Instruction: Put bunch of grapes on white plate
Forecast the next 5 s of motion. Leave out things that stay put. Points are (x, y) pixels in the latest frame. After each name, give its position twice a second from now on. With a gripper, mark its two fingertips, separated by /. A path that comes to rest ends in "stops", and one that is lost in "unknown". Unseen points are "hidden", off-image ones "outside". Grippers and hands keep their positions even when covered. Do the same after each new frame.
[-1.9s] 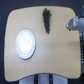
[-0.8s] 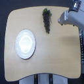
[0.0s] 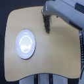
bunch of dark grapes: (47, 20) (47, 20) (47, 20) (47, 20) (47, 20) (47, 20) (47, 20) (47, 20) (47, 18) (48, 17) (48, 15)
robot gripper: (45, 16)/(57, 17) (40, 15)/(52, 16) (41, 16)/(51, 17) (41, 17)/(52, 18) (42, 17)/(52, 18) (43, 17)/(52, 18) (43, 17)/(52, 18) (43, 17)/(52, 18) (45, 16)/(51, 16) (46, 14)/(50, 15) (46, 12)/(50, 13)

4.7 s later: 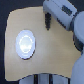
bunch of dark grapes: (48, 17) (48, 14) (48, 12) (45, 14) (36, 23) (25, 35) (22, 42) (22, 46) (23, 44) (24, 42) (25, 41)
robot gripper: (46, 14)/(50, 14) (46, 11)/(50, 12) (46, 9)/(50, 10) (43, 10)/(47, 11) (33, 19)/(38, 19) (22, 32)/(27, 32) (19, 39)/(24, 39) (19, 42)/(24, 42) (20, 41)/(25, 41) (21, 40)/(26, 40) (22, 39)/(27, 39)

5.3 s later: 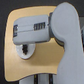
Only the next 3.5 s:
robot gripper: (21, 38)/(28, 39) (18, 37)/(28, 37) (20, 31)/(31, 32) (23, 24)/(35, 25) (31, 19)/(43, 20) (43, 17)/(55, 18) (51, 15)/(63, 16) (56, 13)/(69, 14)

